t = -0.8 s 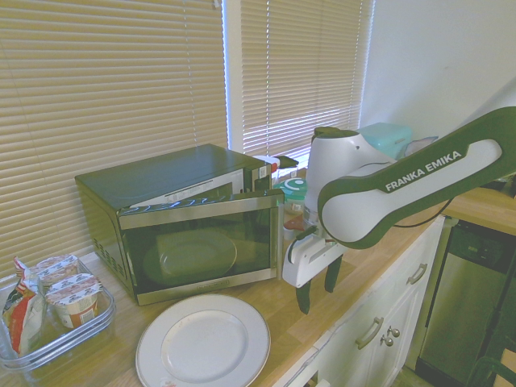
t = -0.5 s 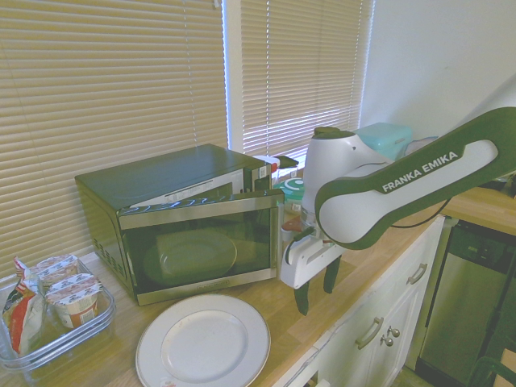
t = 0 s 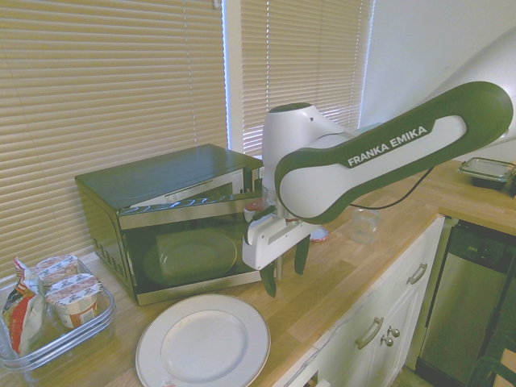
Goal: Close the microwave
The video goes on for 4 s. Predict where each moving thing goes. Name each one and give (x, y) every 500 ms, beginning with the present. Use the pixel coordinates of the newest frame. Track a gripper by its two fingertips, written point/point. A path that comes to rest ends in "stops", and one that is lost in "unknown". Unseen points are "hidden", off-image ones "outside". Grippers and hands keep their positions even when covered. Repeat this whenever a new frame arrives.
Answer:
microwave door: (206, 246) (206, 246) (206, 245) (201, 238) (197, 233) stops
robot gripper: (272, 297)/(299, 273) (250, 283)/(278, 259) (230, 254)/(262, 234) (220, 232)/(251, 217) (211, 217)/(242, 206) (207, 210)/(237, 201) (214, 216)/(243, 207) (237, 228)/(264, 218) (271, 251)/(294, 238)

